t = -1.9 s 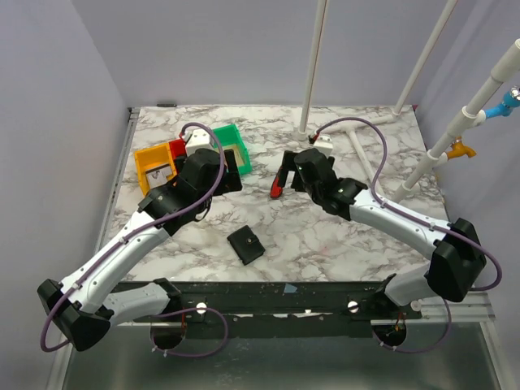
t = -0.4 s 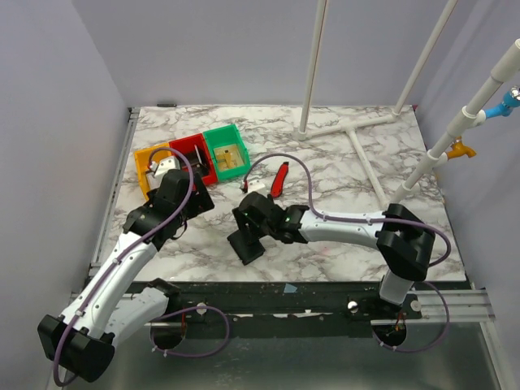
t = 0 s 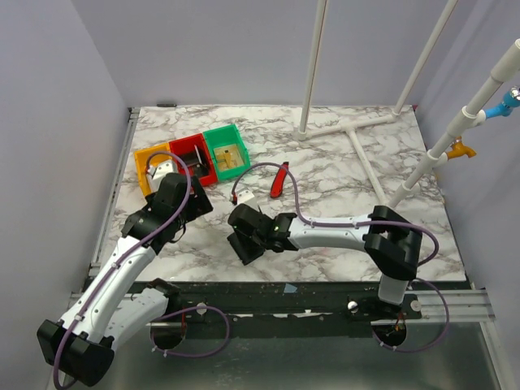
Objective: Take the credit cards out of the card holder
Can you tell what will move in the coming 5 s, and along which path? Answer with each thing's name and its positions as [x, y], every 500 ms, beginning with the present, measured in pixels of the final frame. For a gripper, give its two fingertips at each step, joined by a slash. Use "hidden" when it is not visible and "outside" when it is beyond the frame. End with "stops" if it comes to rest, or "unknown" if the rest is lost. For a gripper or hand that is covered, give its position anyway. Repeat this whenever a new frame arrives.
robot's left gripper: [178, 212]/[206, 201] [178, 214]/[206, 202] [179, 214]/[207, 203] [179, 214]/[207, 202] [179, 214]/[206, 202] [179, 214]/[207, 203] [193, 219]/[217, 209] [216, 229]/[230, 223] [230, 231]/[236, 229] [234, 232]/[237, 230] [235, 231]/[237, 230]
robot's right gripper: [242, 239]/[254, 232] [246, 239]/[253, 235] [246, 241]/[255, 236] [247, 244]/[258, 237] [247, 245]/[256, 239] [252, 244]/[253, 243] [254, 239]/[254, 239] [256, 234]/[256, 234] [254, 233]/[256, 232] stops

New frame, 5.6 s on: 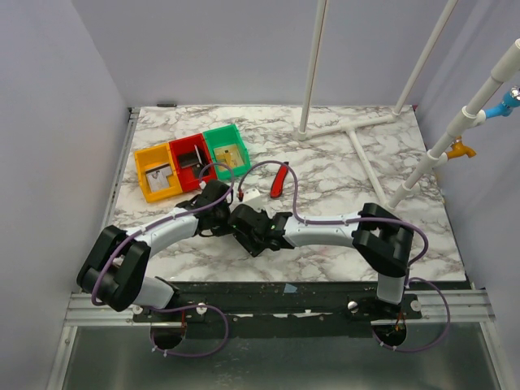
black card holder: [252, 238] [253, 237] [252, 234] [255, 233] [258, 232] [258, 232] [258, 232] [259, 231] [260, 230] stops
robot's left gripper: [236, 230]/[237, 230] [236, 230]/[237, 230] [231, 219]/[235, 218] [241, 219]/[251, 218] [247, 223]/[259, 220] [247, 223]/[258, 220] [246, 224]/[258, 222] [243, 225]/[253, 223] [237, 228]/[248, 226] [235, 232]/[243, 231] [231, 228]/[242, 226]
robot's right gripper: [254, 231]/[256, 230] [261, 226]/[262, 226] [265, 218]/[265, 218] [271, 219]/[271, 219] [272, 218]/[272, 218] [272, 218]/[272, 218] [272, 218]/[272, 218] [275, 218]/[275, 218] [276, 215]/[276, 215] stops

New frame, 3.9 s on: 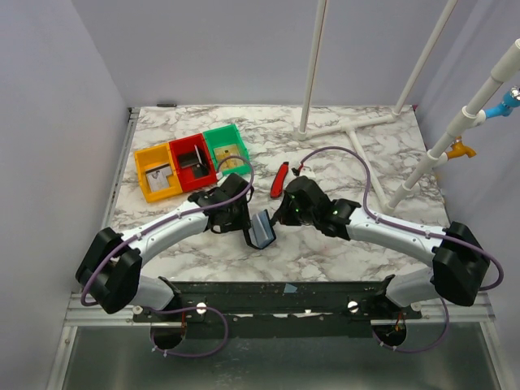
black card holder: [260, 230] [260, 229] [261, 227] [261, 226] [266, 226] stops
robot's left gripper: [237, 228]/[248, 226] [237, 231]/[245, 230] [229, 228]/[241, 226] [237, 227]/[247, 225] [239, 226]/[248, 224] [242, 228]/[249, 227] [250, 222]/[257, 221] [260, 218]/[267, 217] [276, 217]/[282, 216] [273, 209]/[280, 208] [241, 211]/[248, 209]
robot's right gripper: [276, 215]/[276, 215] [277, 215]/[277, 215] [276, 212]/[276, 212] [273, 207]/[273, 207] [294, 212]/[294, 212] [307, 220]/[307, 220] [306, 216]/[306, 216] [299, 207]/[307, 208] [300, 199]/[304, 200] [280, 213]/[284, 213] [252, 228]/[266, 223]

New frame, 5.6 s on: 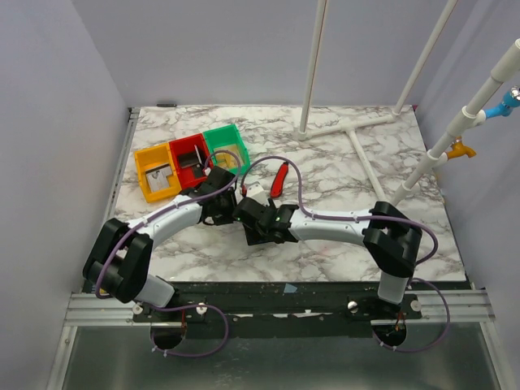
robot's left gripper: [234, 221]/[241, 219] [233, 222]/[240, 220] [245, 220]/[251, 219] [271, 215]/[276, 214] [280, 216]/[285, 215] [270, 203]/[274, 202] [251, 221]/[255, 220] stops
robot's right gripper: [255, 233]/[270, 225] [260, 230]/[272, 224] [274, 225]/[286, 221] [289, 223]/[300, 221] [282, 215]/[292, 214] [271, 216]/[276, 216] [267, 215]/[271, 216] [268, 220]/[271, 220] stops

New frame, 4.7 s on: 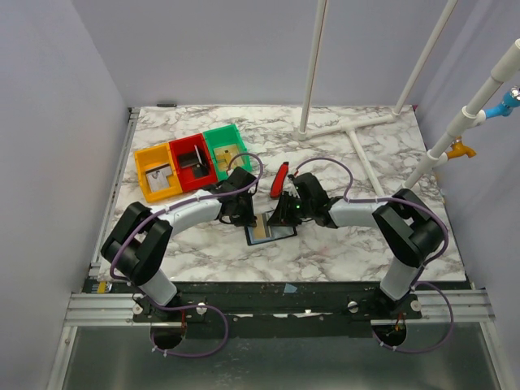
gold credit card: [262, 227] [263, 226] [265, 225] [265, 225] [266, 225] [269, 224] [272, 223] [276, 222] [278, 222] [276, 214] [275, 207]
robot's left gripper: [253, 224]/[255, 224] [254, 225]/[257, 225] [257, 224]/[259, 224] [257, 224]/[259, 223] [257, 224]/[259, 223] [257, 223]/[258, 223] [256, 223]/[257, 223] [256, 223]/[257, 223] [253, 224]/[254, 224] [253, 218]/[258, 217] [254, 208]/[268, 204]
robot's right gripper: [269, 222]/[272, 223] [268, 222]/[272, 223] [272, 222]/[274, 223] [271, 223]/[272, 224] [272, 223]/[272, 223] [275, 223]/[275, 223] [281, 222]/[281, 222] [284, 220]/[284, 220] [286, 218]/[286, 218] [286, 217]/[286, 217] [283, 205]/[283, 205]

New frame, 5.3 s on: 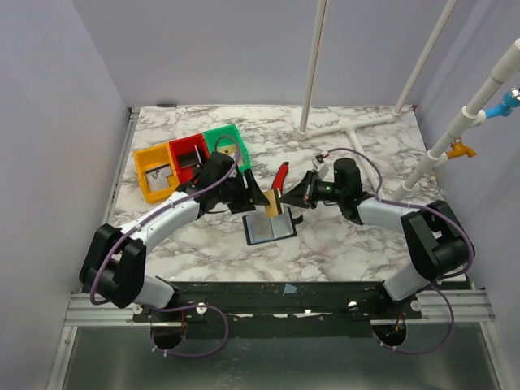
gold credit card: [274, 202] [272, 198] [269, 195] [261, 185] [242, 153] [235, 153] [229, 154] [231, 156] stops
robot's left gripper: [256, 207]/[269, 202] [265, 204]/[272, 198] [271, 197]/[271, 197] [262, 186]/[262, 186] [242, 154]/[242, 154] [229, 139]/[229, 139] [230, 148]/[230, 148] [230, 149]/[233, 148] [221, 143]/[238, 135] [211, 141]/[235, 131] [206, 189]/[231, 180]
robot's right gripper: [280, 199]/[280, 199] [278, 195]/[278, 195] [278, 193]/[279, 197] [281, 183]/[293, 192] [288, 189]/[303, 197] [290, 190]/[307, 198] [292, 191]/[309, 198] [292, 191]/[309, 198] [292, 190]/[309, 198] [291, 193]/[310, 199] [259, 213]/[283, 212]

